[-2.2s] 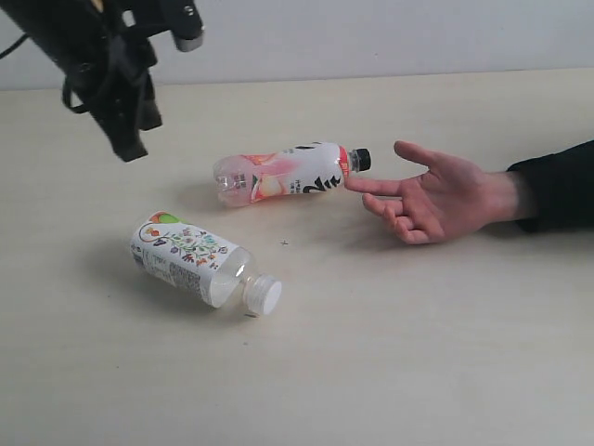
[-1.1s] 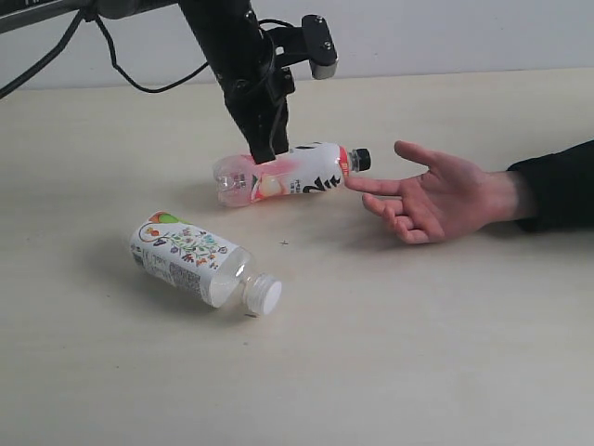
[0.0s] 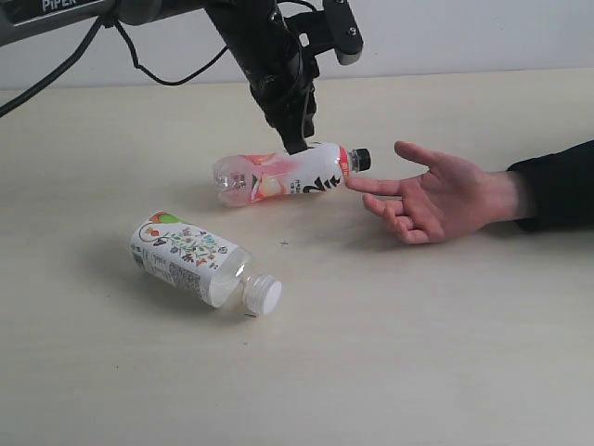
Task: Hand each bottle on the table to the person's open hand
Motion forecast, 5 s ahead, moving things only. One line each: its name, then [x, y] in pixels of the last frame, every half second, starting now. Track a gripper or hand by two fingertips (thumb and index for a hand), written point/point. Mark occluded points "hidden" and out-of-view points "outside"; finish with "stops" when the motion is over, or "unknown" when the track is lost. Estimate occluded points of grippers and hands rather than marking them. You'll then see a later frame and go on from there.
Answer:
pink bottle with black cap: [289, 173] [289, 173] [289, 173] [288, 172] [287, 168] [286, 165] [288, 169] [288, 169] [290, 140] [310, 76] [419, 98]
robot's left gripper: [313, 125]/[316, 144] [303, 111]/[308, 154] [295, 124]/[302, 175] [286, 138]/[291, 189] [285, 143]/[289, 193] [285, 143]/[289, 193] [283, 150]/[288, 199] [282, 154]/[287, 196] [283, 137]/[290, 171] [291, 76]/[328, 98] [410, 125]/[468, 127]

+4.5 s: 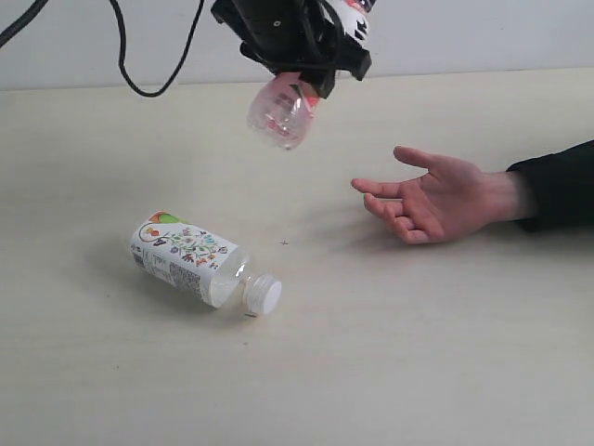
pink bottle with black cap: [311, 72] [426, 99] [456, 140] [456, 174] [451, 196] [448, 204] [444, 206] [429, 202] [482, 156] [569, 91] hidden
person's hand: [394, 151]/[352, 183] [395, 148]/[350, 183] [398, 142]/[350, 177] [400, 140]/[352, 173] [403, 144]/[359, 180] [405, 148]/[363, 188] [406, 149]/[364, 192] [407, 143]/[359, 181] [460, 89]/[417, 113] [537, 13]/[508, 22] outside
robot's left gripper: [295, 77]/[333, 97] [421, 126]/[480, 127] [454, 147]/[517, 146] [420, 193]/[477, 190] [437, 197]/[494, 189] [434, 213]/[487, 205] [433, 212]/[503, 204] [436, 194]/[522, 188] [447, 129]/[539, 138] [399, 104]/[400, 105] [343, 77]/[344, 77]

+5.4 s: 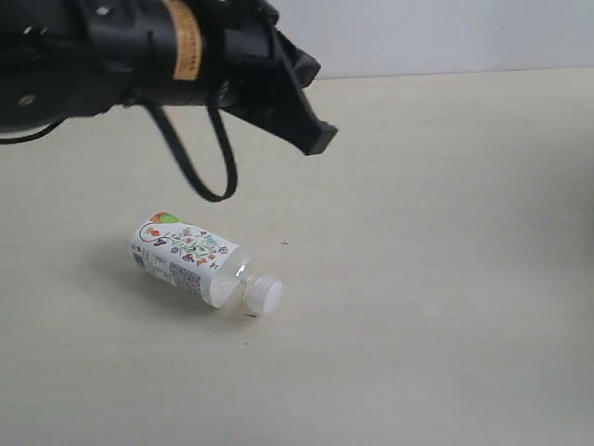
person's hand: outside outside outside outside outside [497, 12]/[455, 39] [448, 64]/[396, 95] [412, 104]/[353, 137] [409, 109]/[349, 140] stops
robot's left gripper: [321, 80]/[321, 81] [262, 85]/[262, 86] [268, 75]/[268, 75] [270, 73]/[271, 74] [270, 74]/[271, 74] [272, 75]/[273, 76] [247, 70]/[247, 71] [151, 21]/[151, 21] [75, 96]/[76, 97] [115, 133]/[115, 134] [156, 183]/[155, 184]

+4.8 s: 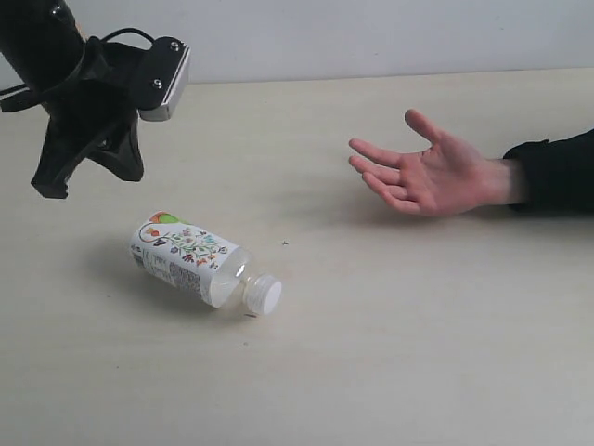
clear bottle with floral label: [201, 263] [201, 263] [201, 263] [201, 263] [201, 263] [201, 263] [202, 263] [204, 261] [217, 246] [276, 191] [345, 169]
robot's left gripper: [134, 176]/[134, 176] [187, 142]/[169, 191] [190, 142]/[173, 192] [192, 164]/[166, 214] [187, 197]/[141, 259] [199, 206]/[162, 271] [210, 222]/[175, 284] [214, 233]/[181, 292] [213, 235]/[193, 284] [264, 183]/[285, 229] [336, 186]/[388, 207]

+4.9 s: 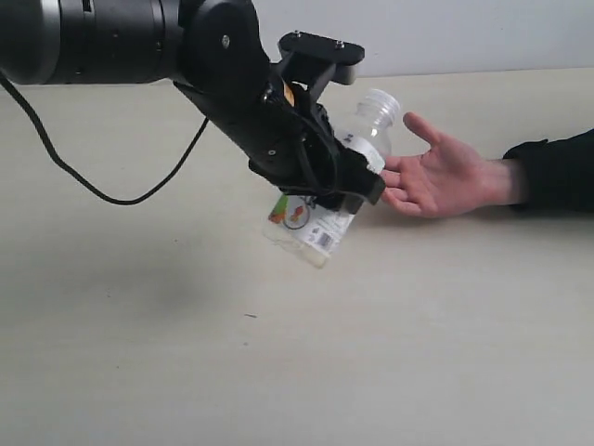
clear bottle with floral label: [333, 181] [392, 121] [432, 131] [439, 133] [454, 119] [446, 97] [440, 111] [444, 116] [453, 116] [454, 126] [450, 143]
person's hand: [407, 115]/[351, 147] [407, 116]/[354, 151] [408, 118]/[353, 155] [409, 120]/[353, 157] [413, 122]/[354, 159] [417, 125]/[357, 161] [417, 125]/[361, 162] [418, 125]/[364, 163] [419, 125]/[367, 165] [421, 123]/[369, 167] [423, 120]/[371, 168]
robot's left gripper: [314, 192]/[361, 221] [387, 155]/[450, 148] [433, 168]/[500, 142] [434, 171]/[501, 146] [457, 158]/[514, 105] [471, 116]/[525, 63] [448, 139]/[504, 101] [446, 111]/[513, 80] [464, 112]/[533, 80] [466, 147]/[530, 112] [485, 188]/[541, 150]

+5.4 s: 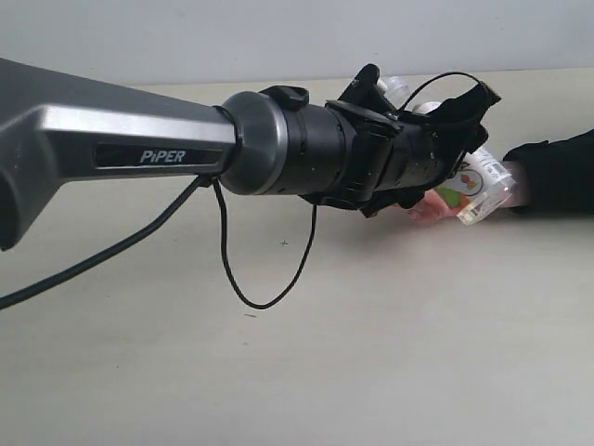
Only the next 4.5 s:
clear bottle with floral label: [446, 157] [441, 159] [435, 158] [430, 149] [426, 153] [425, 154] [440, 152] [508, 135] hidden hidden
person's hand: [425, 118]/[373, 170] [428, 109]/[373, 173] [429, 103]/[372, 175] [427, 106]/[370, 180] [430, 113]/[366, 188] [434, 115]/[366, 191] [446, 110]/[380, 179] [510, 76]/[461, 126] outside outside
robot's left gripper: [467, 184]/[517, 144] [447, 187]/[495, 151] [448, 188]/[497, 152] [430, 195]/[508, 137] [429, 194]/[506, 135] [428, 176]/[502, 112] [396, 179]/[465, 117] [396, 143]/[468, 69] [365, 136]/[435, 62] [388, 81]/[391, 79]

